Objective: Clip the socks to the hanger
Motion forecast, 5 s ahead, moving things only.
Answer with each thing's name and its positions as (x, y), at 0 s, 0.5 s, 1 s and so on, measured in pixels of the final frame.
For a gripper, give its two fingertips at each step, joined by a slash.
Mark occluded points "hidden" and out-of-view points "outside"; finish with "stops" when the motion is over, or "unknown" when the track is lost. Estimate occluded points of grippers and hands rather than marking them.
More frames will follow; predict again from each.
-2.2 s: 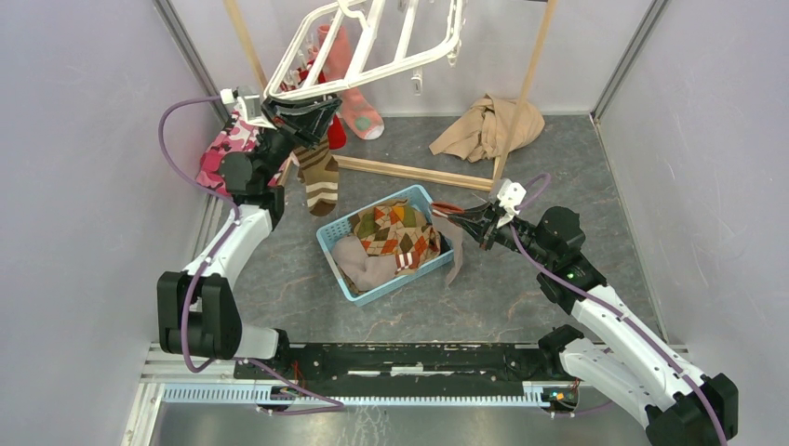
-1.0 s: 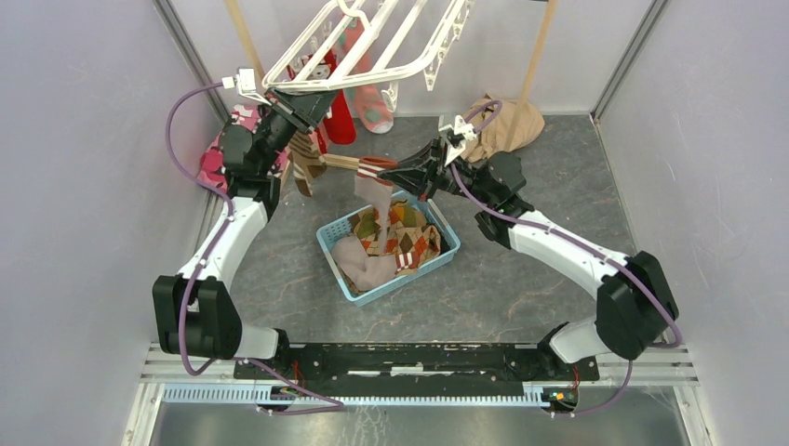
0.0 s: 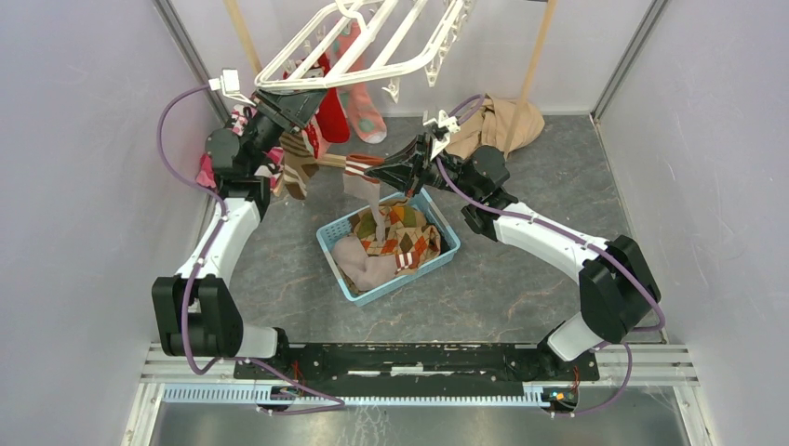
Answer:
grey sock with red-and-white striped cuff: (365, 189) (364, 190) (364, 190) (364, 190) (364, 190) (361, 187) (349, 177) (339, 172) (329, 168) stops
robot's right gripper: (366, 170)/(366, 170) (366, 170)/(366, 170) (366, 171)/(366, 171) (366, 170)/(366, 170) (366, 170)/(366, 170) (366, 170)/(366, 170) (358, 159)/(358, 159) (334, 156)/(334, 156) (325, 149)/(325, 149) (321, 142)/(321, 142) (322, 141)/(322, 141)

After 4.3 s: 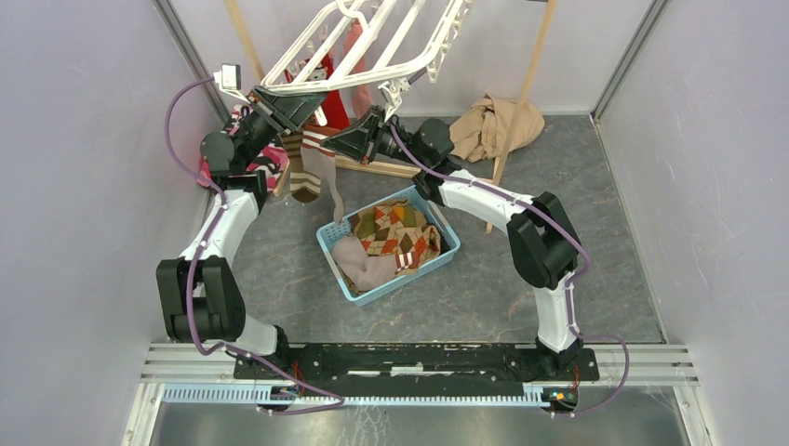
grey sock with red-and-white striped cuff: (323, 165) (324, 166) (325, 168) (325, 169) (324, 168) (327, 162) (331, 163) (334, 162) (341, 144) (350, 147) (357, 147)
robot's left gripper: (323, 93)/(323, 93) (324, 95)/(324, 95) (325, 95)/(325, 95) (325, 96)/(325, 96) (326, 97)/(326, 97) (326, 98)/(326, 98) (327, 100)/(328, 102) (310, 101)/(322, 101) (287, 122)/(312, 125) (308, 169)/(327, 178) (319, 202)/(334, 205)
robot's right gripper: (322, 142)/(322, 142) (322, 141)/(322, 141) (325, 147)/(325, 147) (325, 146)/(325, 146) (326, 141)/(326, 141) (327, 131)/(327, 131) (327, 131)/(327, 131) (333, 145)/(335, 139) (355, 178)/(361, 161) (391, 210)/(406, 186) (417, 241)/(434, 218)

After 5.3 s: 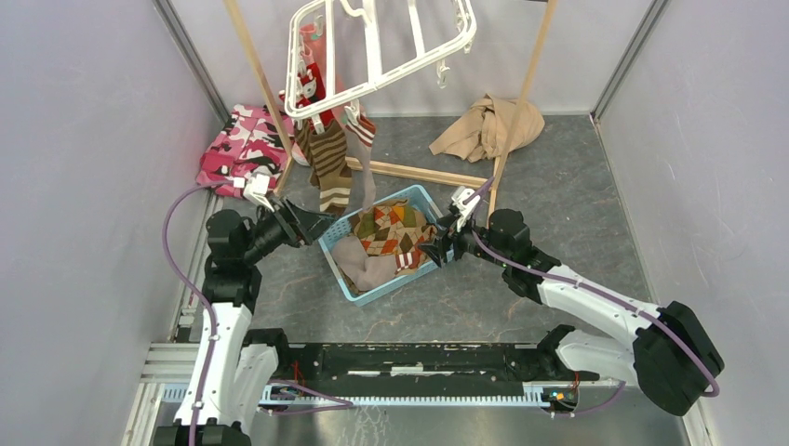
grey sock with red-and-white striped cuff: (369, 264) (369, 264) (373, 266) (384, 257) (384, 244) (384, 241) (386, 239) (394, 238) (405, 237) (409, 246) (410, 257)
robot's left gripper: (323, 216)/(336, 216) (363, 253)/(380, 255) (362, 264)/(379, 266) (370, 249)/(370, 249) (377, 238)/(377, 238) (377, 232)/(377, 232) (382, 233)/(382, 233) (381, 237)/(381, 237) (377, 243)/(386, 248) (369, 238)/(384, 264) (393, 252)/(398, 276)
robot's right gripper: (418, 244)/(436, 221) (418, 247)/(436, 225) (420, 251)/(438, 230) (424, 253)/(442, 231) (413, 258)/(429, 235) (399, 253)/(407, 249) (391, 243)/(391, 249) (394, 229)/(394, 232) (407, 216)/(407, 216) (404, 238)/(404, 238) (413, 263)/(413, 263)

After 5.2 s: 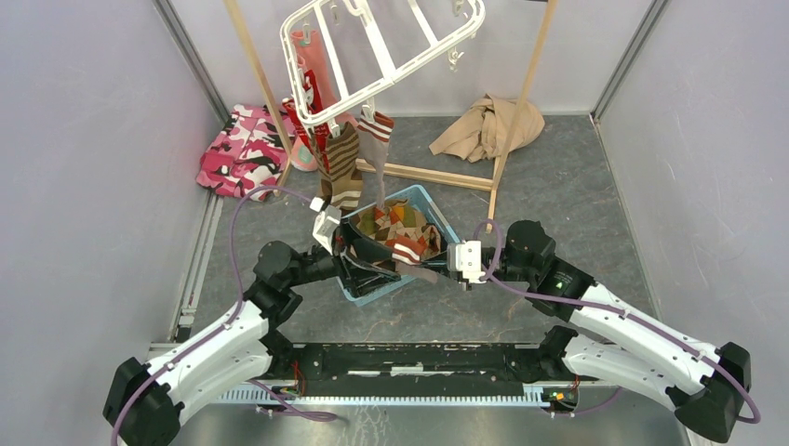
grey sock with red-and-white striped cuff: (412, 260) (413, 262) (409, 263) (399, 261) (399, 258) (399, 253) (399, 249) stops
robot's left gripper: (398, 253)/(400, 274) (401, 247)/(405, 264) (403, 258)/(403, 258) (395, 253)/(395, 253) (395, 250)/(395, 250) (394, 244)/(394, 244) (396, 230)/(396, 230) (393, 230)/(393, 230) stops
robot's right gripper: (414, 264)/(414, 264) (414, 266)/(414, 266) (415, 265)/(415, 265) (412, 266)/(417, 240) (409, 260)/(413, 238) (409, 259)/(417, 229) (440, 203)/(466, 166) (422, 232)/(431, 195) (408, 241)/(413, 211) (405, 224)/(406, 217) (408, 221)/(408, 221)

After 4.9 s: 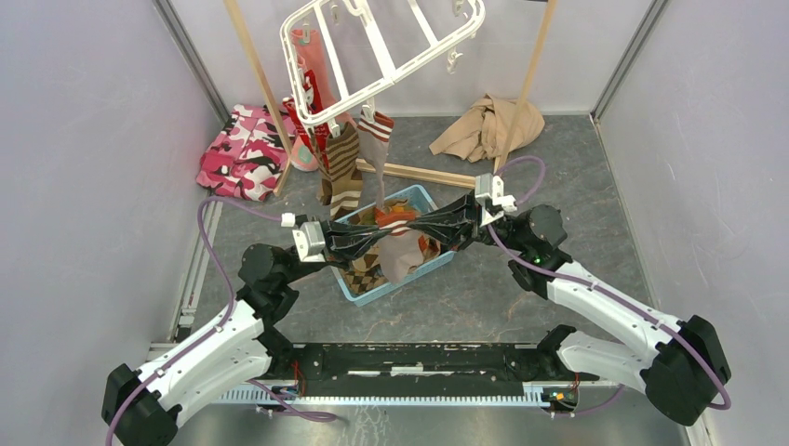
grey sock with red-and-white striped cuff: (376, 144) (376, 144) (376, 144) (376, 144) (376, 144) (376, 144) (376, 144) (378, 149) (382, 155) (367, 161) (347, 167)
grey sock with red-and-white striped cuff: (398, 246) (407, 245) (411, 246) (413, 247) (415, 249) (423, 239) (432, 227) (457, 202) (471, 192) (468, 194) (461, 199)
white plastic clip hanger: (376, 49) (376, 49) (376, 49) (376, 49) (376, 49) (376, 49) (376, 49) (375, 49) (374, 48) (369, 43) (362, 37)
robot's left gripper: (391, 226)/(391, 226) (385, 210)/(396, 234) (389, 207)/(400, 235) (401, 217)/(404, 229) (403, 223)/(403, 223) (403, 220)/(403, 220) (394, 174)/(408, 209) (431, 101)/(455, 118) (429, 89)/(460, 103) (390, 84)/(426, 94) (348, 90)/(386, 95)
robot's right gripper: (407, 221)/(407, 221) (413, 221)/(413, 221) (417, 223)/(417, 223) (419, 224)/(419, 224) (418, 229)/(420, 217) (416, 224)/(417, 217) (436, 199)/(436, 199) (473, 171)/(473, 171) (477, 172)/(477, 172) (473, 173)/(473, 173) (465, 178)/(465, 178)

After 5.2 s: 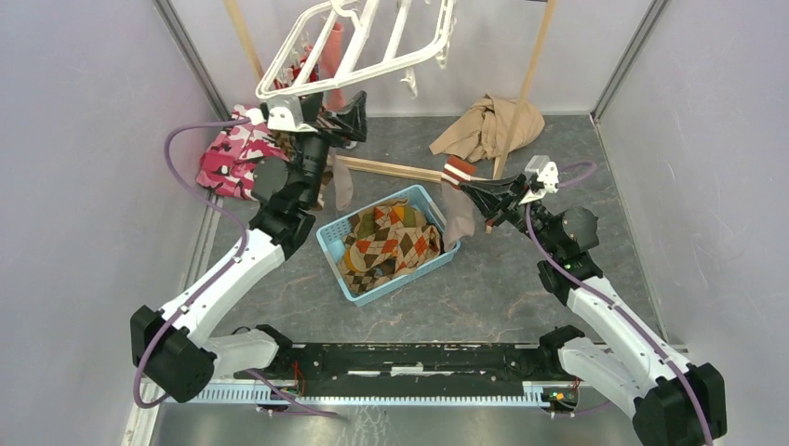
grey sock with red-and-white striped cuff: (339, 170) (335, 169) (331, 168) (335, 166) (340, 166) (347, 156) (353, 146) (365, 143) (382, 140) (387, 135) (390, 133)
grey sock with red-and-white striped cuff: (459, 201) (446, 204) (433, 207) (414, 186) (395, 165) (390, 170) (386, 177) (389, 178) (391, 174) (389, 171) (385, 169)
robot's left gripper: (323, 89)/(361, 90) (302, 85)/(338, 86) (300, 92)/(334, 94) (328, 100)/(354, 113) (355, 128)/(371, 160) (376, 142)/(379, 162) (381, 150)/(382, 164) (381, 151)/(382, 160) (379, 145)/(379, 149) (378, 142)/(377, 147) (378, 137)/(378, 141)
robot's right gripper: (462, 181)/(462, 181) (452, 184)/(452, 184) (435, 185)/(435, 185) (407, 171)/(407, 171) (396, 140)/(396, 140) (384, 154)/(384, 154) (383, 152)/(383, 152) (390, 144)/(390, 144) (391, 143)/(391, 143) (391, 140)/(391, 140) (388, 136)/(388, 136)

